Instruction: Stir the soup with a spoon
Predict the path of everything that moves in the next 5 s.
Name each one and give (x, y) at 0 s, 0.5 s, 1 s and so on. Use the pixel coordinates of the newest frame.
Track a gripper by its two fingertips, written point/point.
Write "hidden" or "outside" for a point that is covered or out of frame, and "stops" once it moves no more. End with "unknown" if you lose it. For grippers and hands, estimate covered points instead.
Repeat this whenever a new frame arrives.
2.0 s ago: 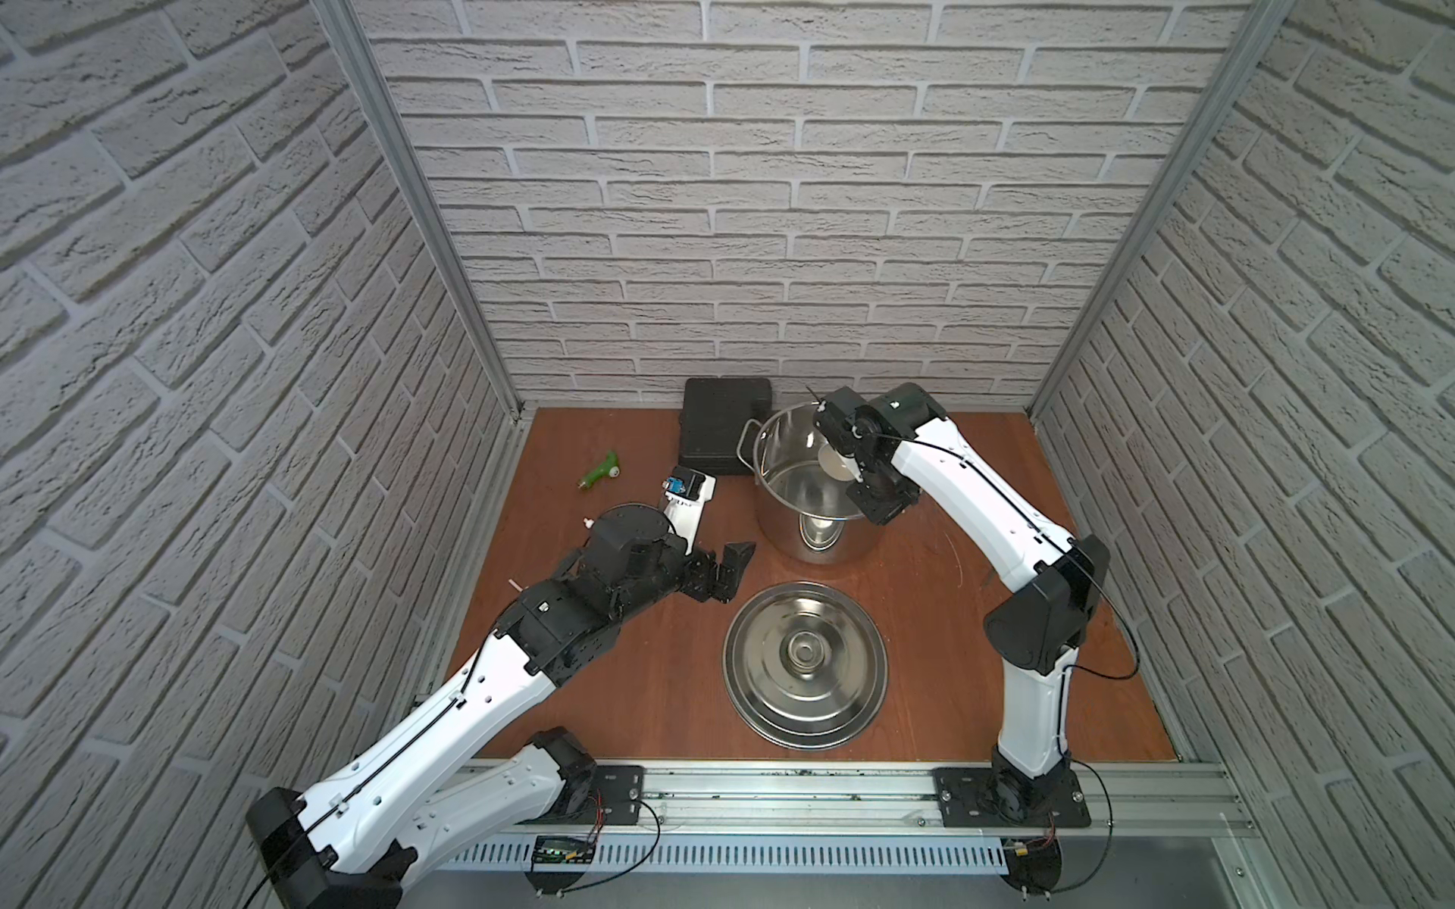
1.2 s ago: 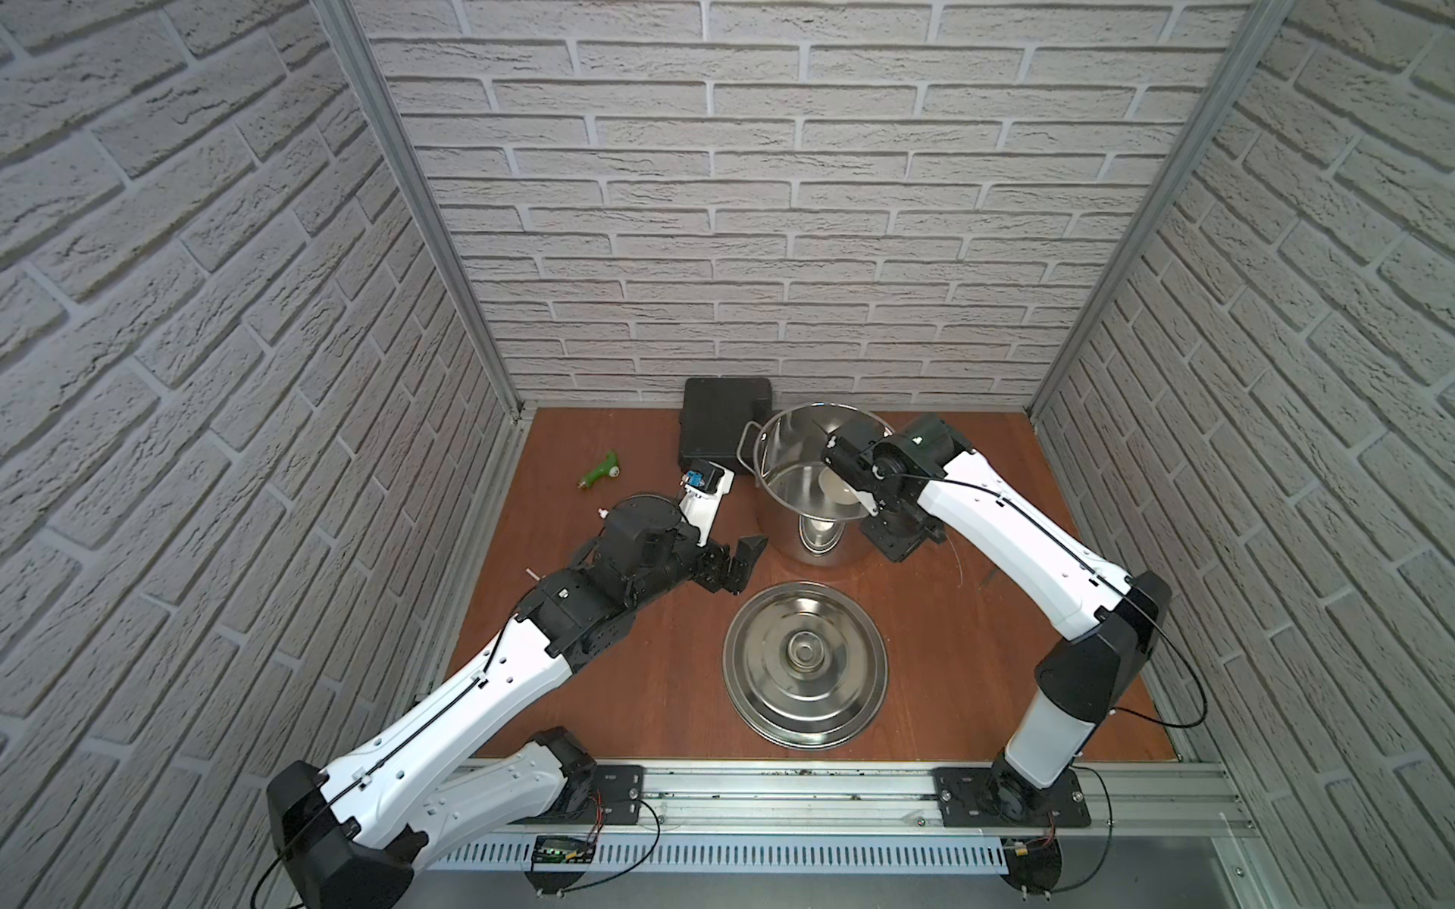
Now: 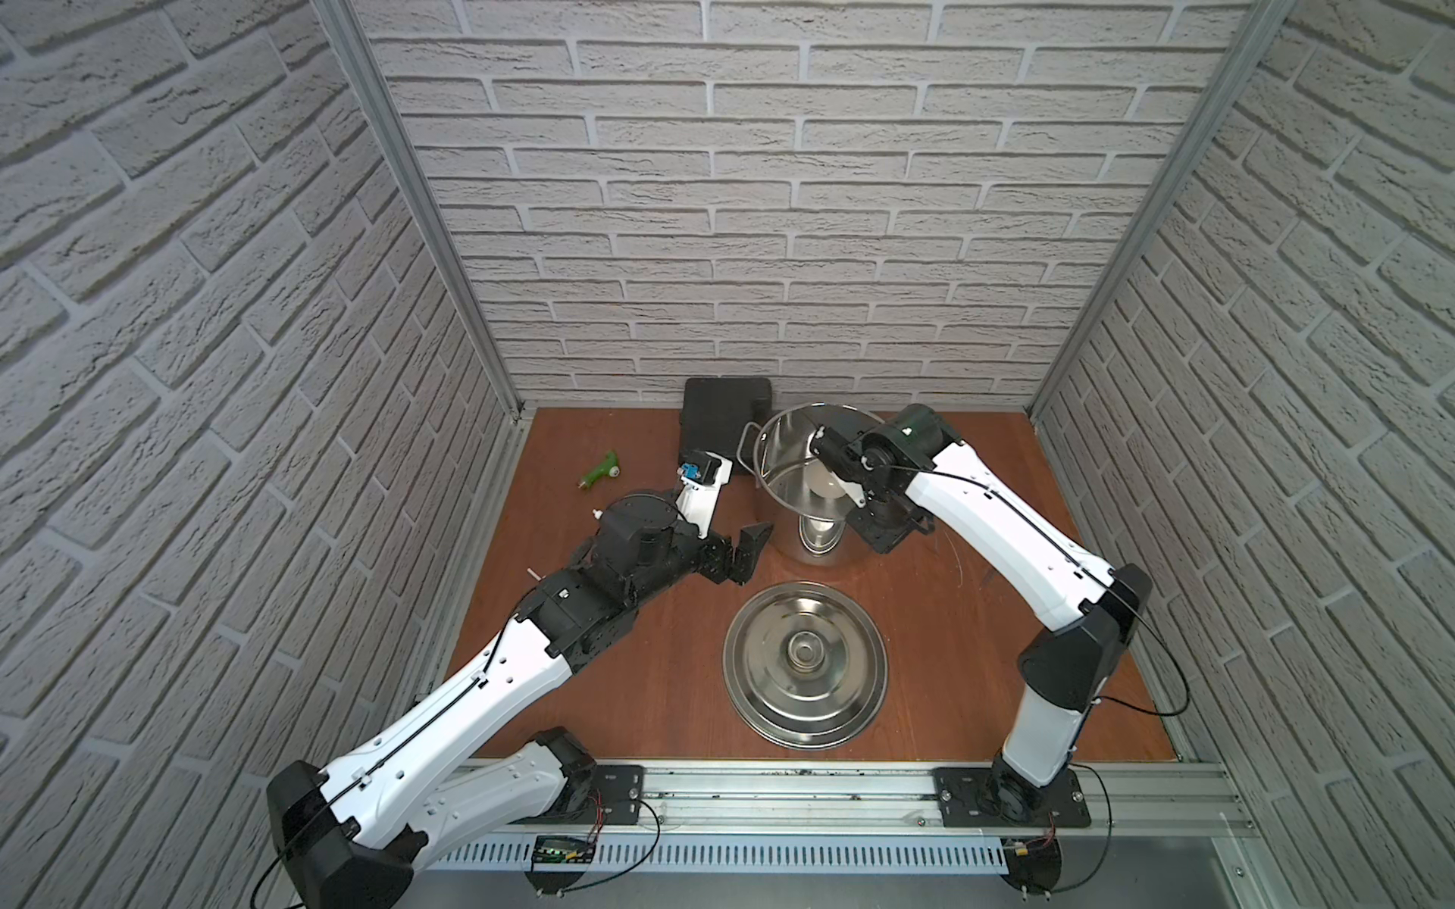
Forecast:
cream ladle spoon: (837, 491) (871, 471) (809, 474) (850, 486) (850, 452) (800, 491) (854, 478) (827, 459) (798, 485) (807, 472) (803, 473)
robot's right gripper: (893, 532)/(897, 528) (922, 510)/(927, 507) (860, 502)/(864, 499) (911, 535)/(916, 531) (893, 493)/(898, 490) (856, 531)/(860, 527) (919, 534)/(924, 531) (860, 492)/(864, 490) (865, 532)/(869, 529) (911, 519)/(915, 516) (854, 508)/(858, 505)

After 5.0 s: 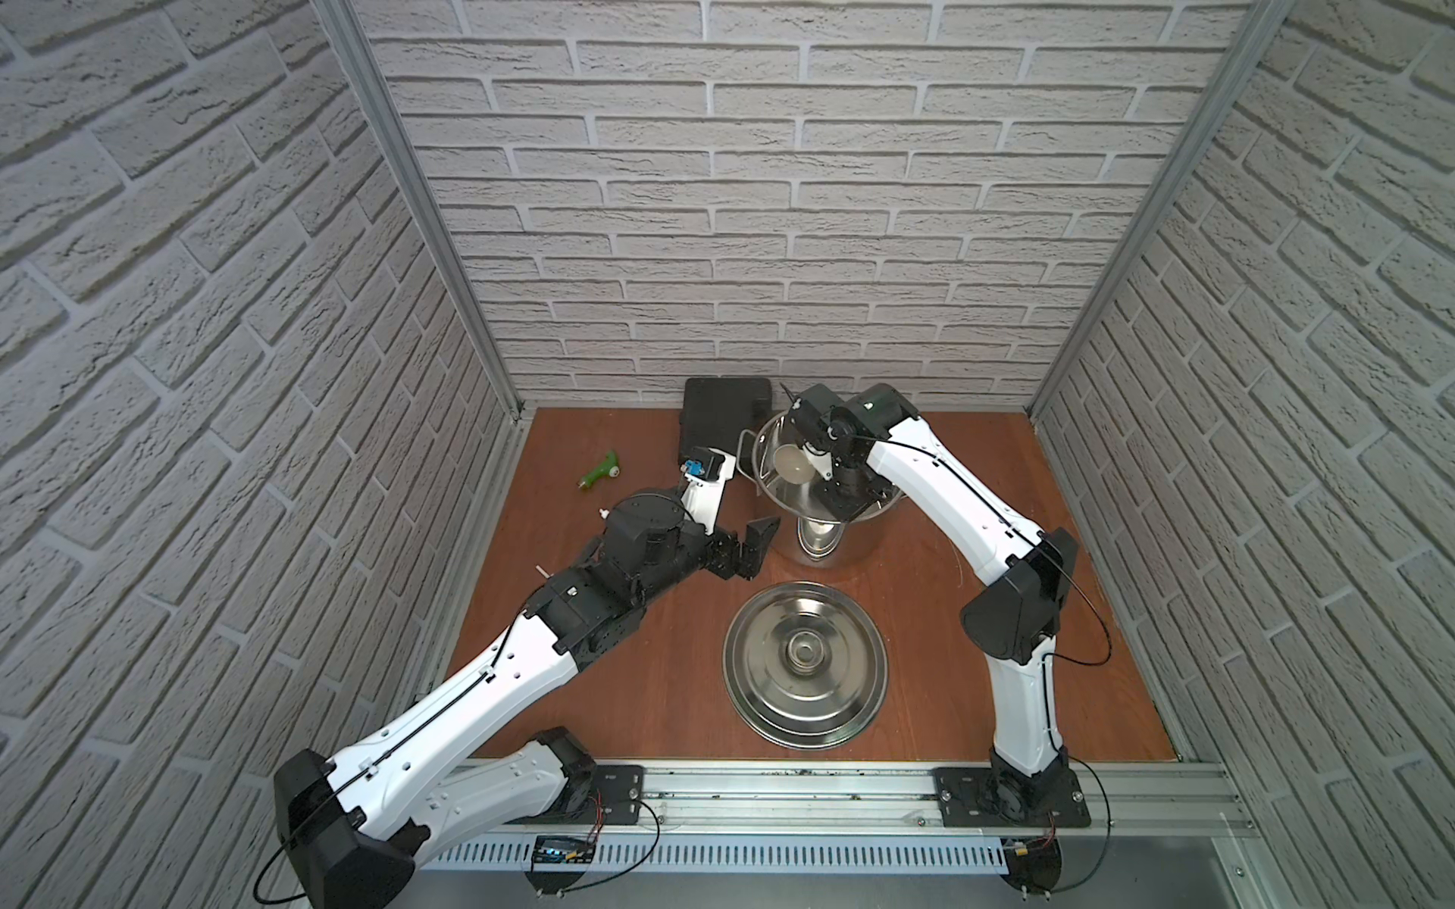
cream ladle spoon: (803, 473) (850, 486) (848, 448) (831, 441) (924, 401) (990, 452) (950, 494) (929, 521) stops
robot's left gripper: (722, 494)/(778, 521) (728, 497)/(783, 524) (732, 495)/(788, 525) (713, 494)/(771, 523) (710, 492)/(769, 520) (711, 491)/(770, 520) (705, 494)/(765, 523) (701, 505)/(760, 534) (619, 489)/(680, 505) (559, 542)/(615, 543) (566, 528)/(620, 529)
robot's right gripper: (854, 508)/(858, 505) (904, 535)/(908, 532) (890, 493)/(894, 491) (870, 513)/(875, 511) (977, 487)/(983, 487) (967, 521)/(970, 524) (928, 552)/(930, 555) (924, 568)/(955, 599) (971, 514)/(1031, 523) (924, 534)/(977, 533) (916, 531)/(969, 527)

